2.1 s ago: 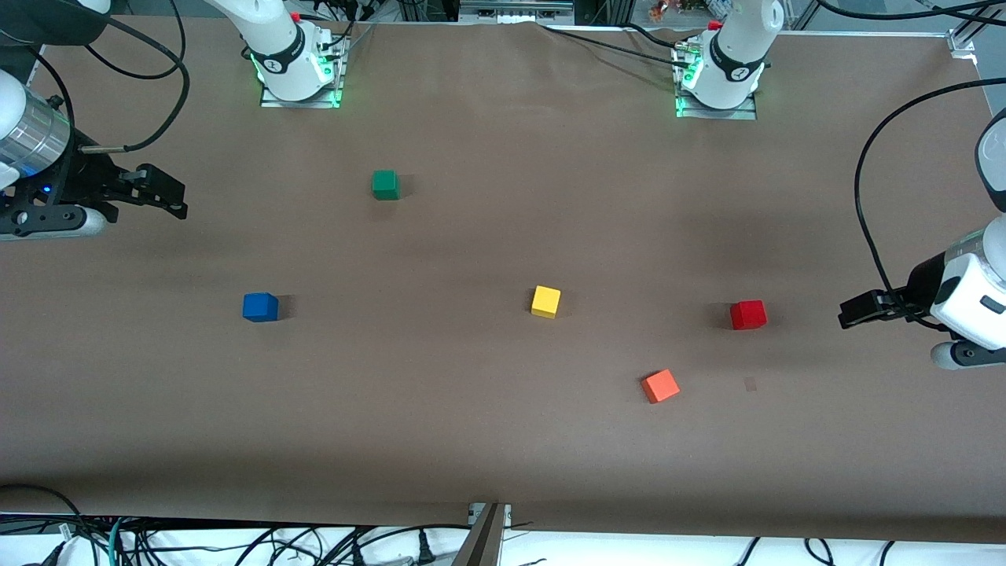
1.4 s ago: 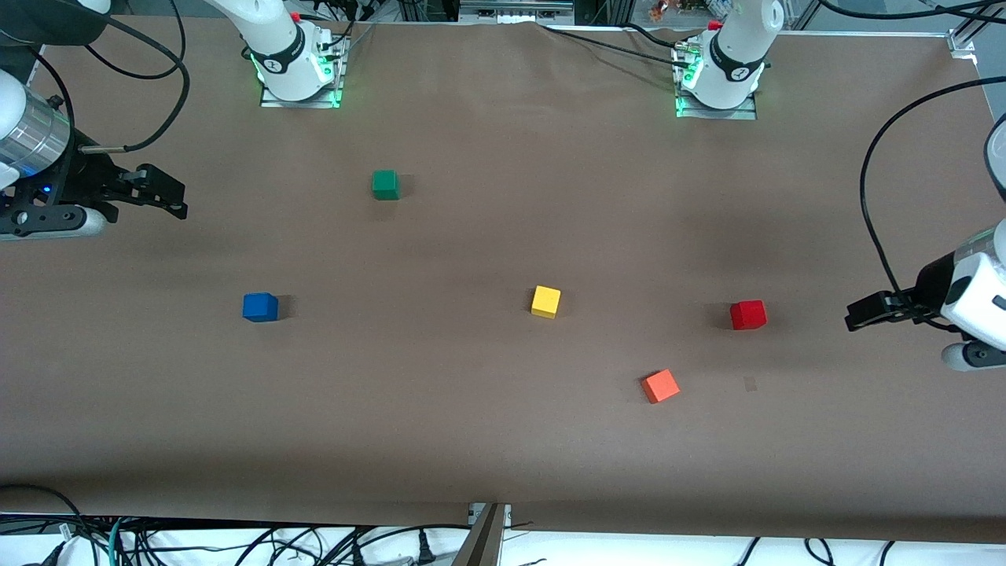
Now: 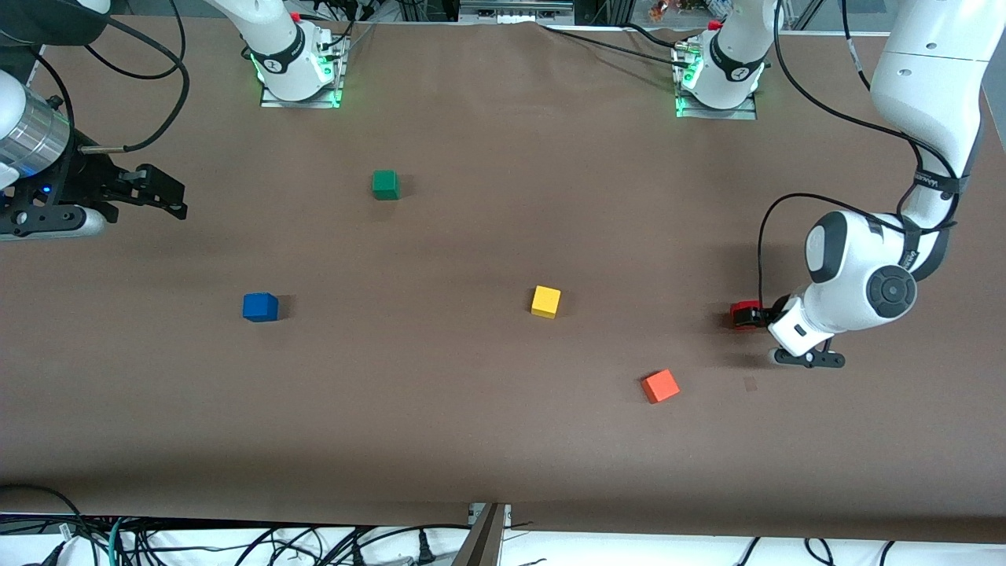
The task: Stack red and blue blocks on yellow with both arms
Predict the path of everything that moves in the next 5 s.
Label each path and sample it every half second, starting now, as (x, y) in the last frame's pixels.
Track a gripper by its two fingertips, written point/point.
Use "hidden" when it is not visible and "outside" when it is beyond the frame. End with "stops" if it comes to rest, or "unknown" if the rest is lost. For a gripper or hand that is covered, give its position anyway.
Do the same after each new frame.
red block: (748, 314) (748, 314) (694, 305) (636, 296) hidden (549, 290) stops
robot's left gripper: (738, 323)/(779, 327) (732, 308)/(772, 311) (737, 309)/(761, 311) (679, 314)/(706, 317) (562, 279)/(589, 286) (537, 279)/(562, 284) (539, 286)/(565, 290) (536, 283)/(561, 288) (535, 288)/(560, 292) (534, 288)/(559, 293) (531, 291)/(566, 298)
robot's right gripper: (117, 218)/(180, 215) (117, 218)/(180, 215) (117, 218)/(180, 215) (119, 219)/(182, 216) (144, 250)/(202, 248) (186, 294)/(236, 295) (228, 333)/(272, 333) (244, 328)/(278, 328) (263, 327)/(275, 327) (255, 327)/(278, 327) (244, 315)/(278, 313)

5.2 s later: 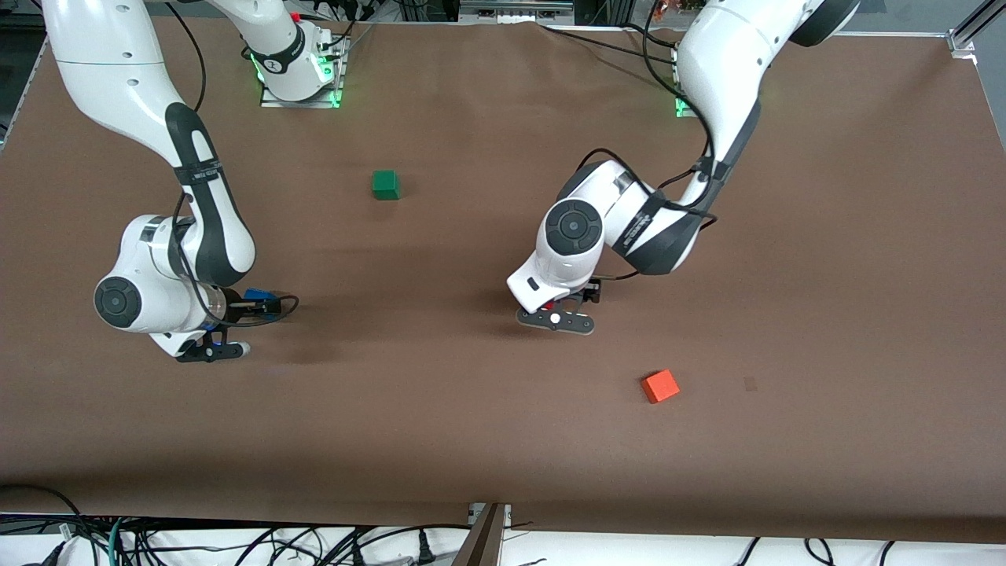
blue block: (261, 303) (262, 302) (262, 302) (261, 302) (262, 303) (262, 304) (262, 305) (263, 305) (265, 306) (264, 309) (307, 304)
robot's left gripper: (532, 291)/(577, 298) (623, 328)/(679, 324) (801, 354)/(860, 339) (852, 318)/(913, 304) (847, 270)/(907, 257) (840, 257)/(898, 244) (844, 260)/(901, 246) stops
robot's right gripper: (241, 312)/(275, 309) (246, 309)/(271, 307) (244, 310)/(275, 308) (243, 311)/(275, 310) (243, 311)/(275, 314) (241, 313)/(273, 317) (232, 317)/(268, 320) (230, 312)/(269, 317) (243, 307)/(276, 312) (246, 313)/(269, 315) (282, 315)/(308, 315)

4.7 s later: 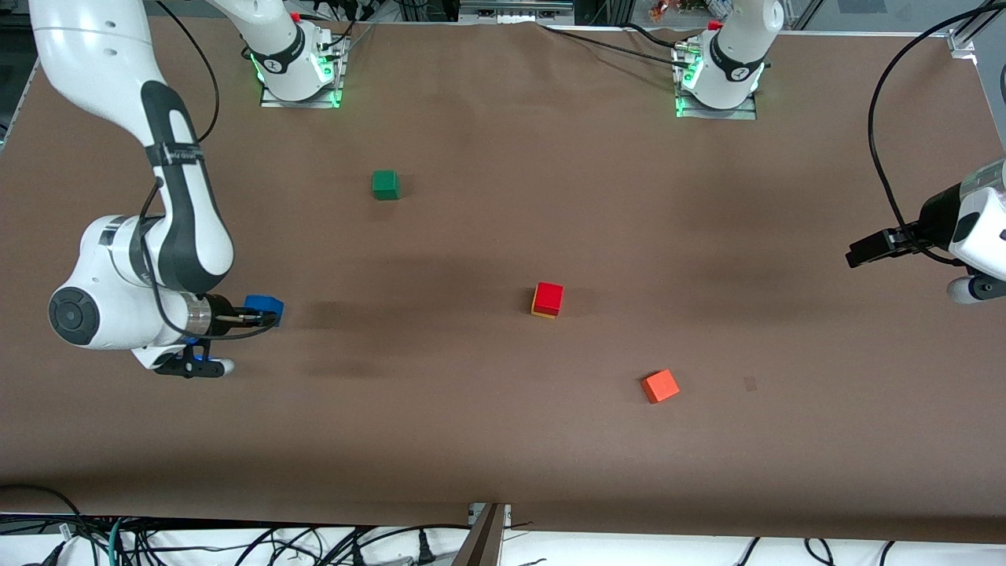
blue block: (262, 311) (344, 298) (456, 285) (521, 282) (541, 283) (544, 290) (545, 296) stops
robot's right gripper: (248, 317)/(272, 318) (328, 307)/(355, 309) (440, 288)/(466, 297) (504, 282)/(529, 288) (525, 278)/(550, 284) (531, 289)/(556, 294) (531, 294)/(556, 299) (530, 295)/(557, 301) (519, 295)/(562, 304) (407, 311)/(455, 322) (217, 261)/(270, 269)

